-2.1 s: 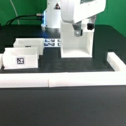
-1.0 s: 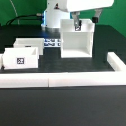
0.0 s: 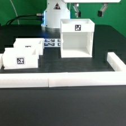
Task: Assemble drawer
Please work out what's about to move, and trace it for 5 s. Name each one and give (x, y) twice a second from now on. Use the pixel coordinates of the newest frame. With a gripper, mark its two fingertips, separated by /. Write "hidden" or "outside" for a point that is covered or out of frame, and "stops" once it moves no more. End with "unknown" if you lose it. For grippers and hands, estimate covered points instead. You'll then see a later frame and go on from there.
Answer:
white drawer housing: (77, 38) (77, 38) (77, 38) (77, 38) (77, 38) (78, 39) (78, 43) (81, 49) (81, 51) (81, 51) (83, 50)
robot gripper: (79, 17)/(100, 17) (80, 21)/(100, 20) (81, 24)/(100, 23) (84, 24)/(98, 23) (87, 24)/(95, 23) (90, 24)/(93, 24) (91, 28)/(95, 27) (96, 34)/(100, 33) (97, 36)/(101, 35) (98, 37)/(102, 36) (100, 36)/(105, 37)

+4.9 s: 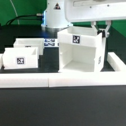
white drawer housing: (82, 50) (90, 49) (96, 48) (98, 48) (100, 50) (104, 54) stops
robot gripper: (99, 36)/(104, 37) (105, 36)/(109, 38) (105, 36)/(107, 37) (105, 36)/(107, 38) (107, 39)/(109, 41) (111, 42)/(114, 45) (109, 40)/(118, 47) (106, 39)/(119, 44) (98, 33)/(117, 36) (88, 25)/(113, 27) (78, 24)/(106, 23)

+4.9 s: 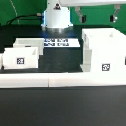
white drawer with knob: (21, 58) (21, 58) (21, 58) (21, 58) (21, 58) (21, 58) (21, 58) (21, 58) (21, 58) (21, 57) (26, 54)
robot gripper: (84, 23)/(112, 22) (56, 27)/(84, 24) (45, 31)/(71, 30) (32, 36)/(58, 33) (24, 46)/(48, 43) (21, 52)/(45, 49) (24, 55)/(46, 52) (28, 56)/(43, 54) (31, 57)/(41, 56) (35, 58)/(39, 57) (40, 54)/(44, 54)

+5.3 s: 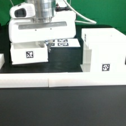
white drawer with knob: (29, 52) (32, 54) (41, 59) (46, 59) (52, 60) (56, 61) (61, 62) (66, 63) (68, 64) stops
robot gripper: (43, 52)/(47, 52) (44, 53)/(48, 52) (48, 56)/(51, 55) (49, 58)/(50, 56) (49, 59)/(49, 57) (51, 60)/(51, 58) (55, 61)/(55, 59) (58, 63)/(58, 60) (60, 64)/(60, 62) stops

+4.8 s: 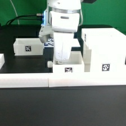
white drawer with knob: (68, 65) (69, 65) (71, 65) (72, 65) (73, 65) stops
robot gripper: (60, 64)/(60, 62) (61, 64)/(61, 62) (63, 64)/(64, 62) (64, 64)/(64, 62) (65, 64)/(65, 62) stops

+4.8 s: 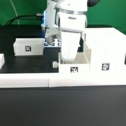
white drawer with knob: (73, 65) (74, 65) (74, 65) (72, 65) (73, 65) (72, 65) (74, 65) (76, 65) (78, 65) (77, 65) (76, 65)
robot gripper: (65, 65)/(65, 63) (65, 65)/(65, 63) (65, 65)/(65, 63) (64, 65)/(64, 63) (65, 65)/(65, 63) (64, 65)/(64, 63) (65, 65)/(65, 62) (67, 65)/(66, 63) (67, 65)/(66, 63) (67, 65)/(67, 62) (67, 64)/(66, 60)

